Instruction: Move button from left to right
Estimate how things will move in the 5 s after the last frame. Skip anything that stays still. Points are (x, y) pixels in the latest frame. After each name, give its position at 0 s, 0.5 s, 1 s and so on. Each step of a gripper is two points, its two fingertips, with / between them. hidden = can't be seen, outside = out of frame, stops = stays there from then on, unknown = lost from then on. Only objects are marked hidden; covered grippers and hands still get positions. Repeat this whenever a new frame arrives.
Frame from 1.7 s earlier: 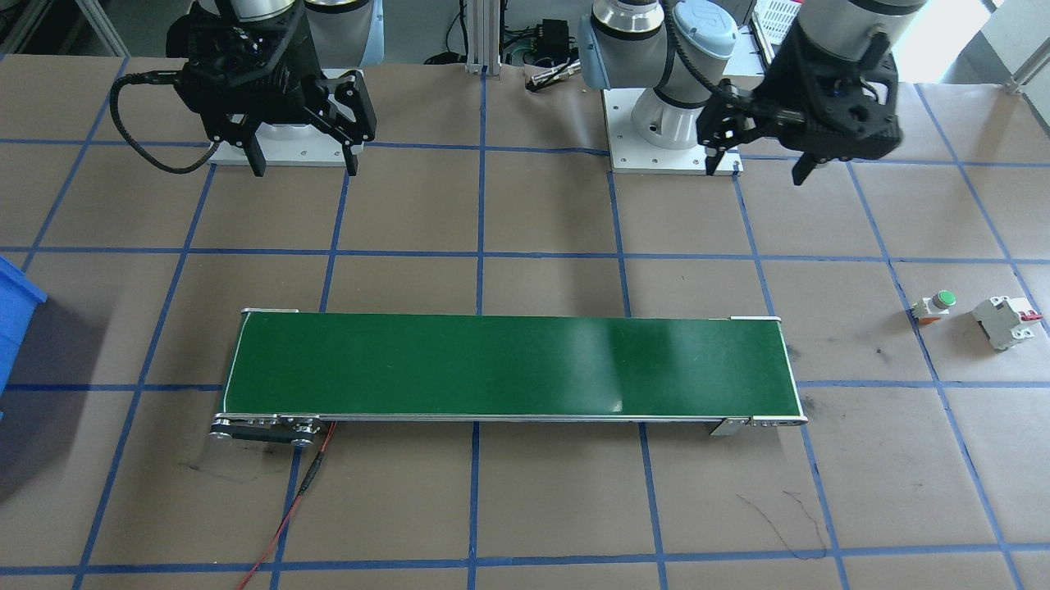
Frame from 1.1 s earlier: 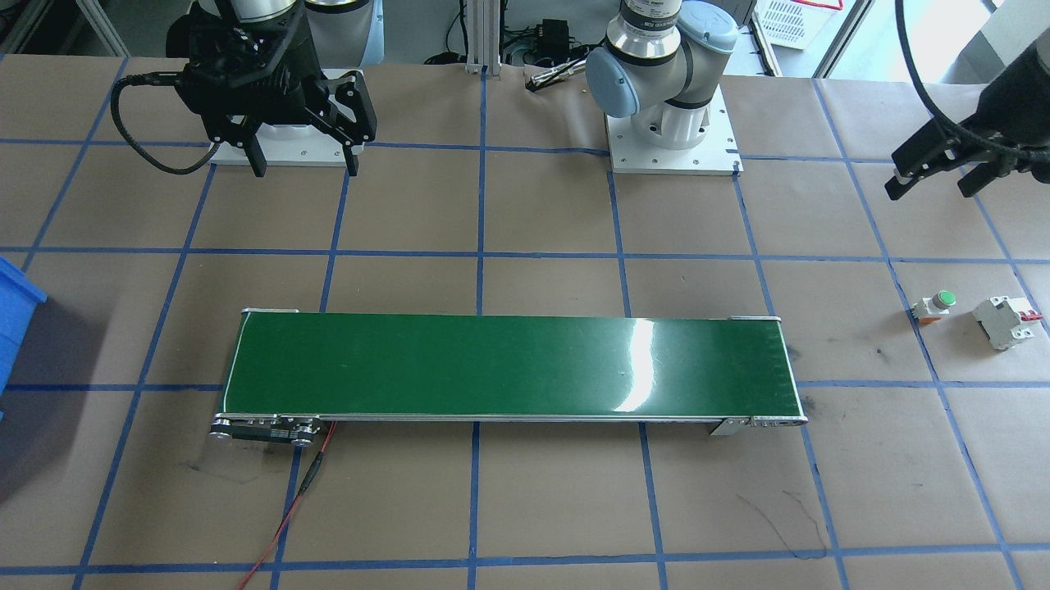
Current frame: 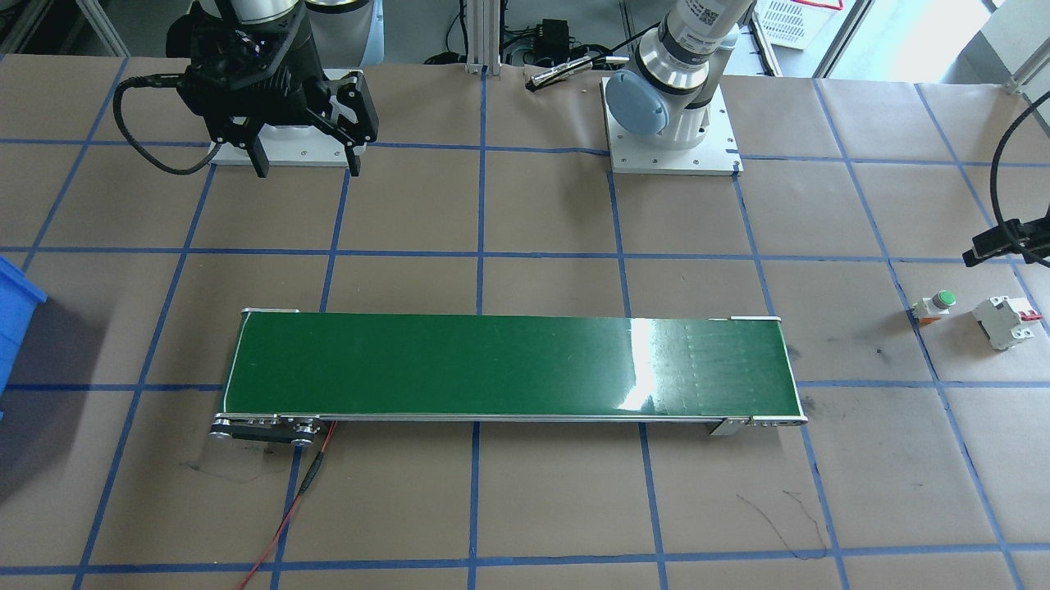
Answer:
green-capped push button: (934, 306) (934, 306) (934, 306) (934, 306) (934, 306) (924, 309) (913, 312) (897, 317) (844, 338) (792, 358) (777, 362)
robot's left gripper: (1026, 260)/(972, 264) (1019, 277)/(967, 282) (990, 283)/(944, 291) (977, 291)/(932, 299) (953, 302)/(922, 306) (934, 307)/(934, 307) (959, 300)/(959, 300) (887, 313)/(887, 313) (808, 338)/(808, 338) (791, 356)/(791, 356) (793, 360)/(756, 358)

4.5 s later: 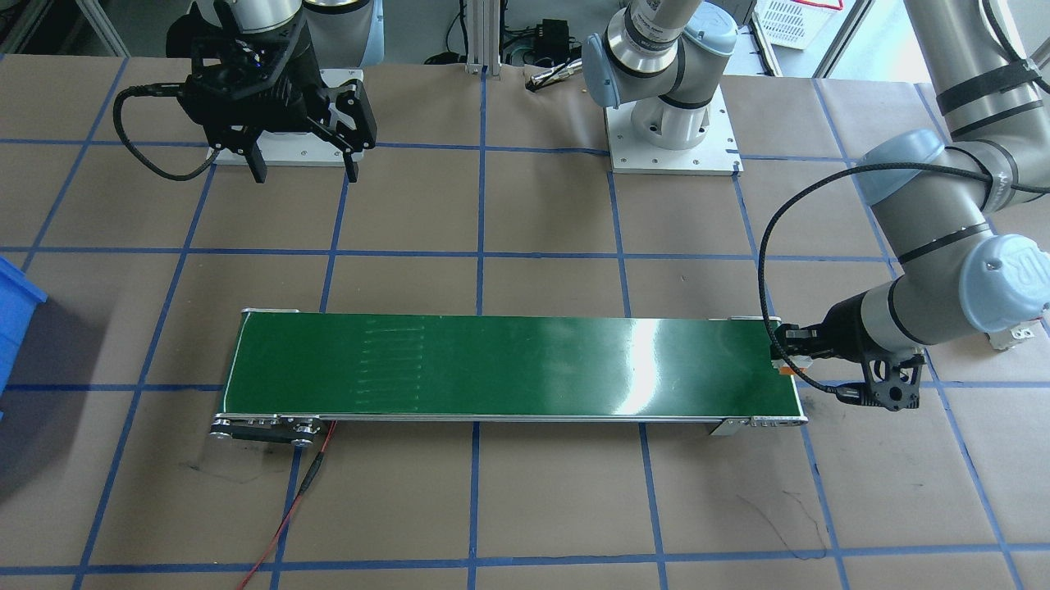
green-capped push button: (789, 359) (775, 362) (746, 362) (716, 362) (685, 362) (654, 362) (606, 361) (560, 360) (524, 360) (488, 359) (441, 359)
robot's left gripper: (790, 356)/(790, 356) (798, 360)/(752, 357) (791, 353)/(734, 352) (751, 291)/(689, 293) (764, 243)/(698, 245) (777, 241)/(710, 244) (784, 223)/(715, 227) (789, 222)/(718, 225) (793, 214)/(723, 218) (805, 216)/(733, 223) (825, 227)/(750, 236)
robot's right gripper: (351, 178)/(265, 179) (351, 179)/(265, 179) (351, 178)/(265, 179) (352, 189)/(266, 190) (370, 265)/(289, 268) (377, 325)/(298, 328) (384, 339)/(308, 342) (439, 343)/(372, 351) (445, 358)/(385, 348) (370, 371)/(313, 352) (398, 352)/(342, 335)

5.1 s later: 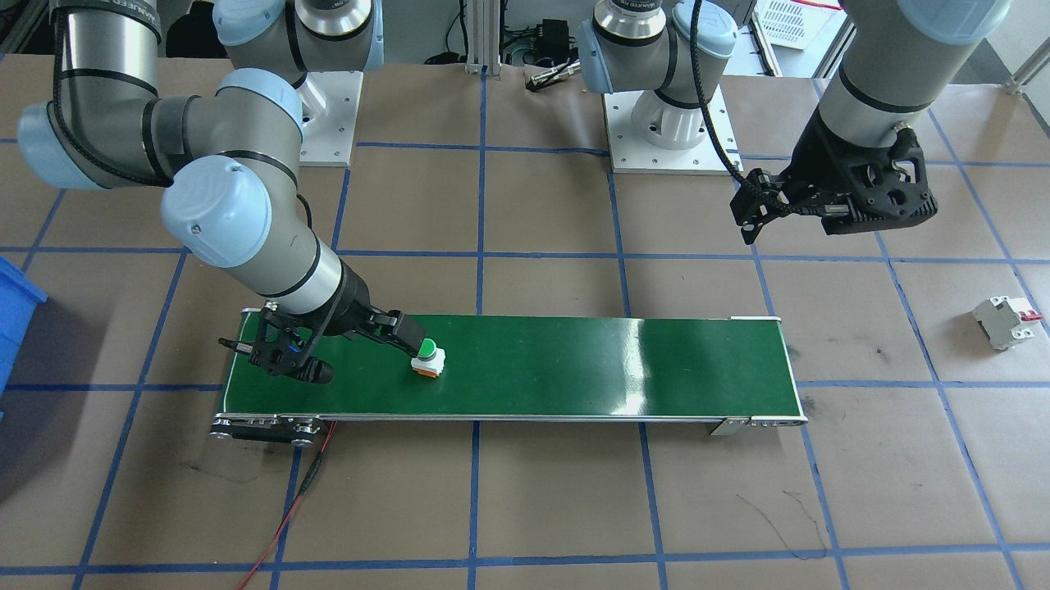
green-capped push button: (427, 359) (390, 360) (333, 359) (224, 352) (115, 345) hidden hidden hidden hidden hidden hidden
robot's left gripper: (825, 228)/(750, 238) (823, 227)/(747, 236) (821, 227)/(746, 236) (816, 228)/(741, 236) (801, 234)/(729, 241) (798, 229)/(726, 236) (799, 231)/(728, 238) (800, 239)/(729, 247) (809, 249)/(736, 257) (807, 255)/(734, 263) (814, 257)/(740, 265)
robot's right gripper: (413, 350)/(355, 334) (419, 363)/(364, 350) (379, 368)/(363, 366) (326, 361)/(316, 360) (187, 360)/(174, 360) outside outside outside outside outside outside

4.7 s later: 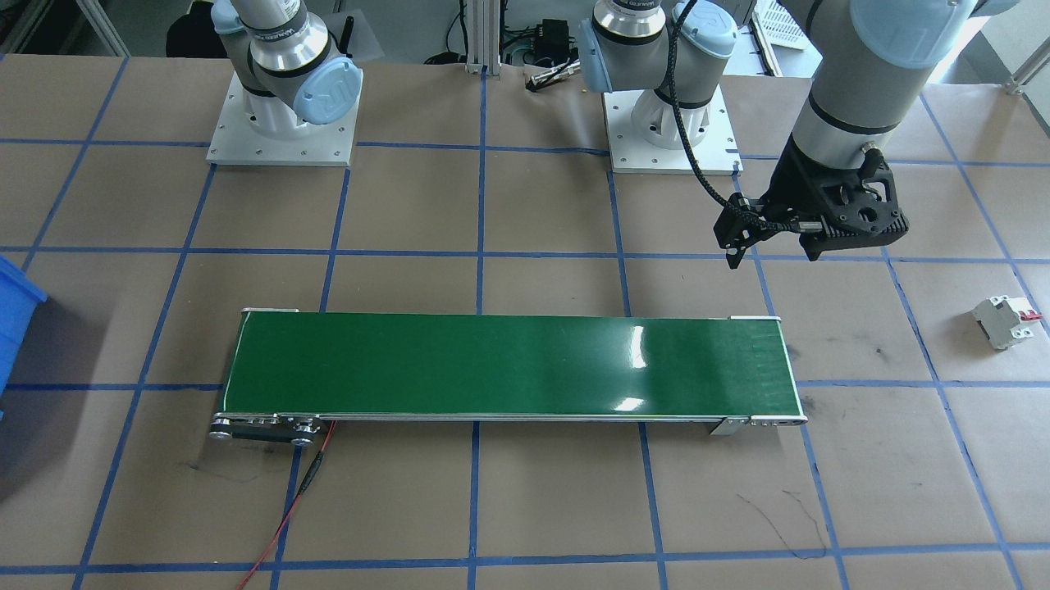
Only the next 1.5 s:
robot's left gripper: (808, 256)/(735, 264) (815, 255)/(741, 263) (815, 230)/(740, 238) (816, 232)/(742, 240)
robot's right gripper: outside outside (220, 154)/(120, 174) (357, 138)/(267, 151)

